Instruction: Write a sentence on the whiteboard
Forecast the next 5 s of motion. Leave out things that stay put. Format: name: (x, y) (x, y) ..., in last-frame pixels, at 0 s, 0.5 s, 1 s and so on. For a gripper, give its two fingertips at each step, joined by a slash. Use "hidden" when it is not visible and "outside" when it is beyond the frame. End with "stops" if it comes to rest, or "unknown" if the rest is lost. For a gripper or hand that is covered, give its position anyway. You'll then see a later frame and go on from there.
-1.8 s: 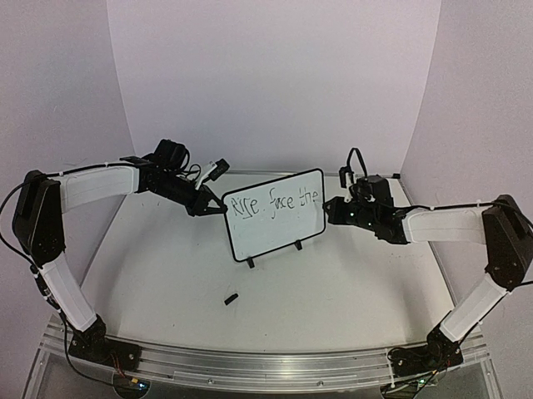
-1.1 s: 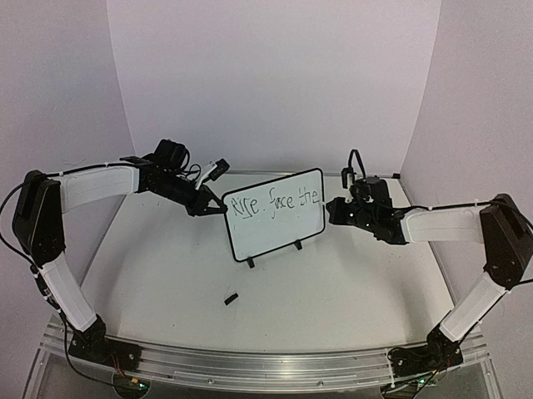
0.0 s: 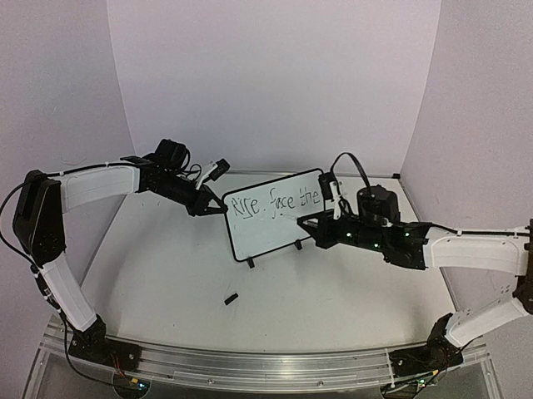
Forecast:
white marker pen: (306, 222) (281, 235) (262, 244) (259, 245) (261, 251) (263, 242) (262, 233) (265, 234) (267, 243) (269, 251) (272, 246)
right gripper: (297, 223)/(297, 219) (273, 235)/(273, 232) (254, 244)/(254, 241) (251, 245)/(252, 241) (252, 251)/(252, 247) (254, 242)/(255, 238) (254, 232)/(255, 229) (257, 233)/(257, 230) (258, 243)/(259, 239) (261, 251)/(261, 248) (264, 246)/(264, 243)

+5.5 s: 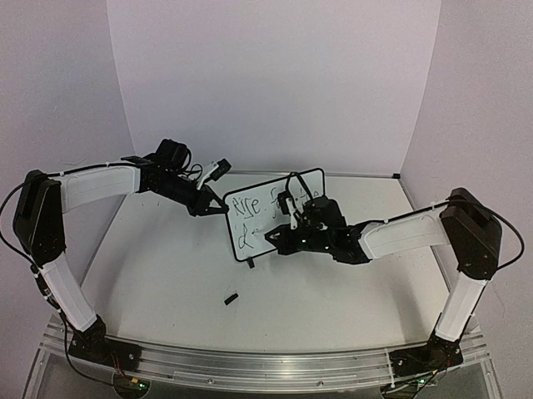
white marker pen: (272, 237) (272, 241) (275, 239) (276, 236) (277, 240) (282, 234) (284, 230) (286, 230) (288, 234) (293, 232) (294, 228)
right gripper: (265, 238)/(265, 234) (264, 242)/(264, 239) (267, 239)/(267, 236) (268, 236)/(268, 233) (269, 241)/(269, 237) (273, 234)/(273, 231) (276, 230)/(276, 227) (277, 230)/(277, 227) (281, 234)/(281, 231) (285, 232)/(285, 229) (287, 229)/(287, 225)

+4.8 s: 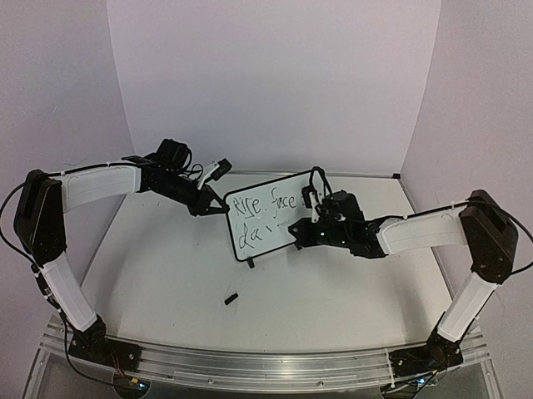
white marker pen: (296, 229) (292, 226) (290, 232) (288, 241) (290, 242) (297, 235) (298, 234) (299, 233) (300, 234) (320, 225) (339, 217)
left gripper: (228, 210)/(229, 207) (228, 210)/(229, 207) (229, 210)/(230, 207) (229, 210)/(230, 207) (229, 210)/(230, 207) (229, 210)/(230, 207) (229, 210)/(230, 207) (229, 210)/(230, 207) (229, 210)/(230, 207) (227, 230)/(228, 226) (224, 250)/(226, 246)
right gripper: (288, 230)/(288, 227) (285, 226)/(285, 223) (282, 233)/(282, 230) (280, 242)/(280, 239) (283, 244)/(283, 241) (290, 237)/(290, 233) (291, 235)/(291, 231) (291, 234)/(291, 231) (292, 234)/(292, 231) (312, 226)/(312, 223) (332, 218)/(332, 214)

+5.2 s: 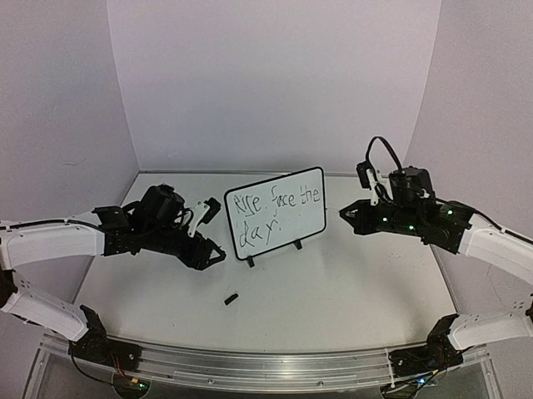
white marker pen: (347, 214) (352, 215) (353, 219) (350, 224) (346, 231) (330, 251) (318, 266) (316, 272) (315, 278) stops
black marker cap: (231, 299) (231, 299) (231, 299) (232, 298) (233, 296) (250, 294) (272, 295) (277, 295) (281, 295) stops
left gripper: (223, 259)/(225, 254) (228, 290)/(231, 280) (228, 304)/(232, 293) (229, 304)/(232, 295) (230, 301)/(232, 297) (245, 300)/(247, 296) (266, 302)/(268, 297) (270, 303)/(272, 298) (274, 303)/(276, 298) stops
right gripper: (340, 214)/(340, 211) (344, 217)/(344, 213) (345, 220)/(344, 216) (342, 225)/(341, 222) (338, 233)/(337, 230) (326, 254)/(324, 250) (318, 269)/(315, 265) (317, 275)/(313, 270) (316, 280)/(312, 275) stops

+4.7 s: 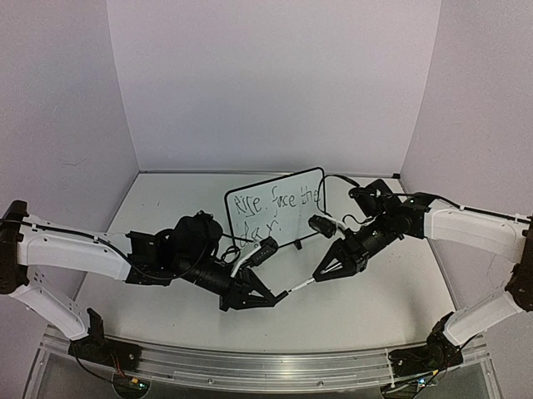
white marker pen: (315, 278) (314, 279) (312, 281) (311, 284) (309, 287) (307, 290) (307, 290) (307, 285) (329, 260) (351, 246) (352, 254)
black marker cap: (281, 297) (282, 296) (285, 297) (286, 297) (284, 302) (282, 306) (283, 305) (283, 299) (308, 267) (335, 249) (338, 252)
left gripper: (275, 304)/(277, 300) (276, 304)/(277, 299) (278, 304)/(280, 299) (280, 305)/(281, 300) (278, 309)/(279, 304) (277, 313)/(278, 308) (277, 313)/(279, 308) (279, 301)/(281, 295) (262, 260)/(262, 254) (213, 235)/(213, 230) (188, 234)/(188, 230)
right gripper: (316, 281)/(313, 276) (315, 281)/(312, 277) (312, 284)/(308, 280) (307, 289)/(303, 284) (302, 294)/(298, 289) (300, 297)/(296, 293) (300, 297)/(297, 293) (300, 291)/(297, 288) (323, 264)/(321, 260) (346, 249)/(345, 245) (357, 252)/(349, 247)

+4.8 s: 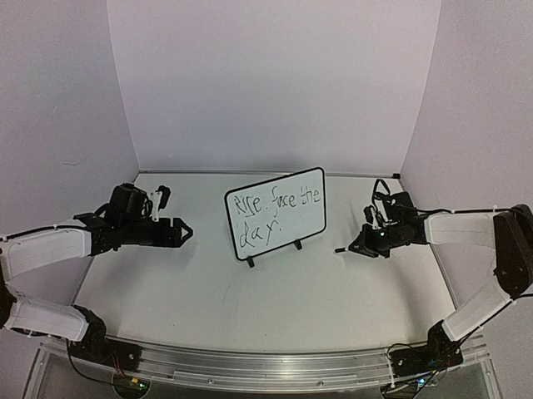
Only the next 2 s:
white marker pen: (353, 248) (351, 264) stops
left gripper: (192, 234)/(192, 230) (182, 233)/(182, 229) (167, 228)/(168, 223) (143, 218)/(149, 219) (138, 235)/(144, 236)
right gripper: (350, 250)/(348, 247) (367, 254)/(350, 246) (376, 238)/(366, 231) (404, 234)/(401, 225) (408, 253)/(406, 248)

